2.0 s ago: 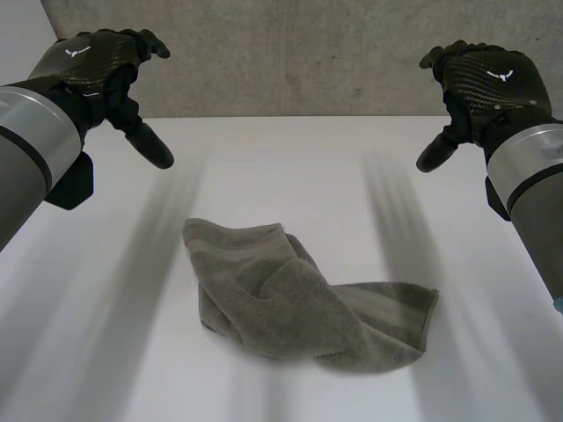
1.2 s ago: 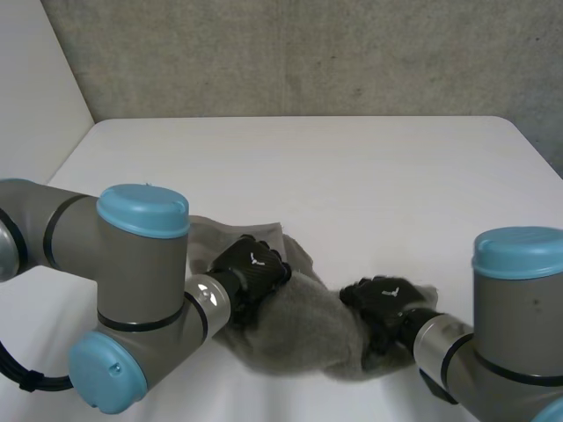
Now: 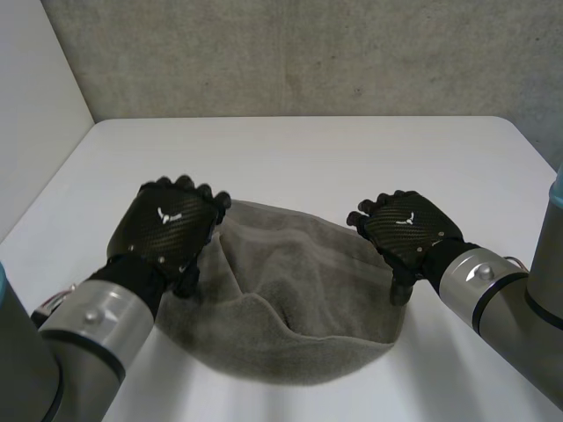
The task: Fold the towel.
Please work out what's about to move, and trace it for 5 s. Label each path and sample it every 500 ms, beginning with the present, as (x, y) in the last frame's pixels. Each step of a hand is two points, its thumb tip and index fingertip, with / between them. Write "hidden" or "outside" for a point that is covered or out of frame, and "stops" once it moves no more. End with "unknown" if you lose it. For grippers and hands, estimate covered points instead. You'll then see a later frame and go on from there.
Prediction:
grey towel: (277, 295) (277, 295) (276, 295) (192, 226) (164, 231) (193, 269) (294, 241) (357, 272) (360, 303) (363, 303) (365, 303)
left hand: (186, 293)/(225, 200) (208, 279)/(253, 225) (208, 271)/(233, 245) (145, 137)/(163, 115) (122, 139)/(136, 119) (135, 215)/(147, 193) (179, 222)/(191, 189) (230, 256)/(243, 214) (294, 316)/(308, 255) (330, 366)/(343, 306) (345, 383)/(360, 324)
right hand: (398, 301)/(351, 221) (397, 361)/(347, 280) (387, 360)/(349, 312) (438, 198)/(411, 170) (373, 234)/(346, 193) (277, 339)/(246, 274) (367, 182)/(346, 149) (384, 177)/(367, 158) (383, 252)/(364, 209) (420, 278)/(397, 208) (442, 288)/(419, 233)

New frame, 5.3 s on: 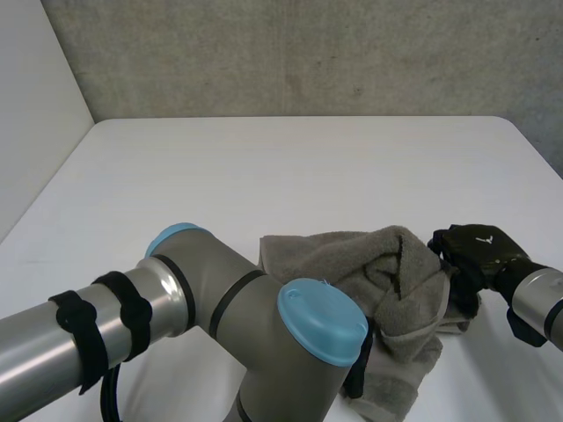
grey towel: (366, 303) (370, 304) (374, 304) (378, 305) (377, 300) (329, 277) (283, 255) (293, 254) (302, 252) (328, 254) (352, 257)
left hand: (354, 393)/(369, 334) (343, 373)/(358, 312) (333, 353)/(347, 290) (323, 332)/(335, 268) (305, 259)/(317, 224) (249, 226)/(260, 171) (194, 211)/(205, 131) (188, 233)/(195, 151) (182, 255)/(185, 172) (184, 250)/(186, 167) (188, 239)/(191, 159)
right hand: (456, 295)/(432, 248) (452, 287)/(430, 237) (449, 280)/(428, 226) (446, 273)/(427, 215) (443, 280)/(425, 224) (436, 290)/(415, 224) (431, 295)/(408, 222) (439, 274)/(426, 226) (447, 253)/(444, 230) (442, 259)/(426, 214) (422, 297)/(387, 225)

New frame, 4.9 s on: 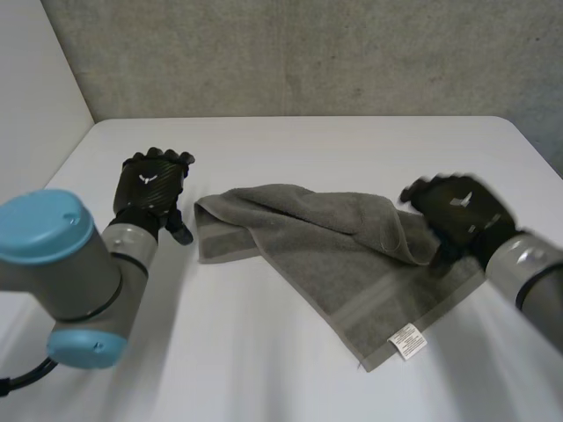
grey towel: (352, 257) (352, 257) (352, 257) (352, 257) (352, 255) (350, 248) (348, 241) (358, 229) (366, 227) (370, 226) (357, 192)
left hand: (187, 240)/(190, 159) (191, 237)/(195, 161) (188, 244)/(196, 168) (192, 248)/(198, 171) (195, 249)/(198, 173) (196, 247)/(198, 171) (197, 244)/(199, 170) (206, 239)/(212, 178) (219, 239)/(224, 192) (222, 231)/(229, 200) (190, 169)/(196, 150)
right hand: (435, 270)/(404, 198) (380, 372)/(340, 306) (378, 353)/(346, 308) (373, 364)/(340, 302) (368, 364)/(337, 307) (375, 332)/(352, 294) (382, 301)/(368, 281) (455, 236)/(446, 219) (492, 215)/(485, 199) (501, 213)/(494, 196) (530, 152)/(527, 133)

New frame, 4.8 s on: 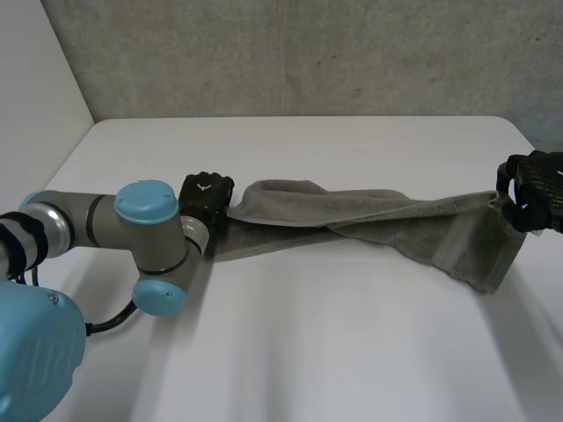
grey towel: (372, 225) (334, 142) (295, 144) (261, 152) (236, 169) (252, 196) (241, 225) (243, 260) (250, 296) (255, 326) (256, 331)
left hand: (222, 222)/(228, 205) (142, 90)/(148, 69) (140, 46)/(146, 28) (145, 60)/(151, 43) (159, 162)/(167, 141) (198, 160)/(211, 131) (181, 175)/(196, 144) (158, 184)/(171, 156) (138, 189)/(148, 164) (122, 195)/(130, 172) (125, 200)/(132, 178)
right hand: (508, 210)/(502, 193) (561, 66)/(561, 44) (511, 33)/(503, 21) (463, 78)/(446, 56) (422, 242)/(395, 180) (398, 248)/(367, 171) (301, 276)/(272, 225) (303, 299)/(270, 252) (333, 316)/(296, 266) (355, 329)/(316, 279) (343, 320)/(314, 284)

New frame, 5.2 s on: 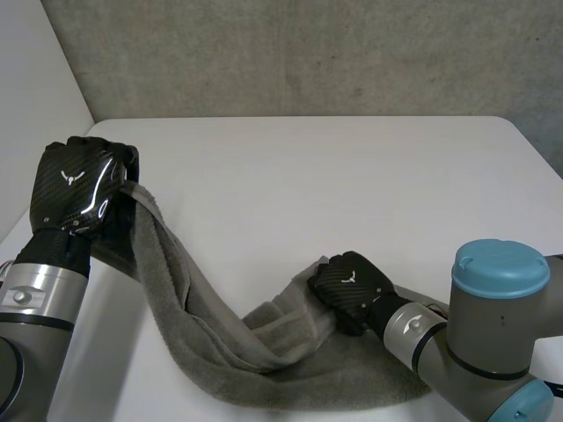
grey towel: (257, 332) (327, 237) (297, 235) (295, 40) (280, 195) (287, 196) (295, 196) (308, 194) (309, 170) (291, 112) (273, 55)
left hand: (126, 202)/(133, 181) (107, 160)/(115, 139) (134, 186)/(143, 171) (91, 0)/(99, 0) (170, 200)/(178, 182) (172, 216)/(180, 197) (170, 225)/(178, 206) (152, 206)/(160, 187) (138, 173)/(146, 153) (131, 117)/(138, 96) (123, 62)/(130, 40)
right hand: (338, 316)/(313, 287) (407, 156)/(390, 130) (466, 208)/(449, 193) (493, 0)/(484, 0) (400, 220)/(387, 200) (431, 223)/(419, 202) (461, 220)/(449, 198) (485, 196)/(474, 175) (496, 162)/(484, 140) (485, 113)/(473, 89) (475, 63)/(463, 37)

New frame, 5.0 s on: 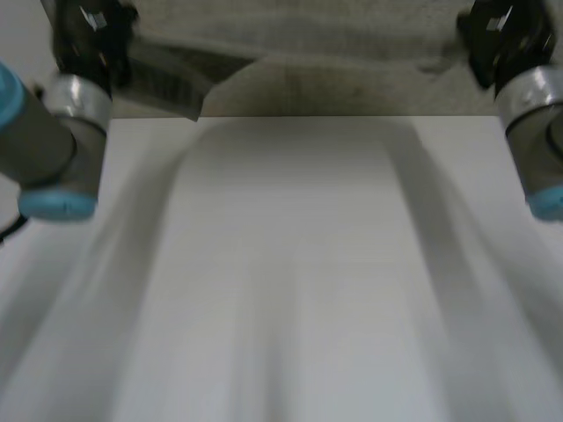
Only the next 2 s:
grey towel: (273, 55) (296, 138) (318, 221) (310, 215) (301, 210)
left hand: (123, 62)/(130, 40) (130, 141)/(139, 118) (137, 220)/(148, 197) (144, 202)/(154, 156) (150, 185)/(160, 115)
right hand: (475, 63)/(463, 37) (497, 146)/(482, 123) (518, 229)/(501, 209) (491, 222)/(475, 184) (465, 215)/(449, 158)

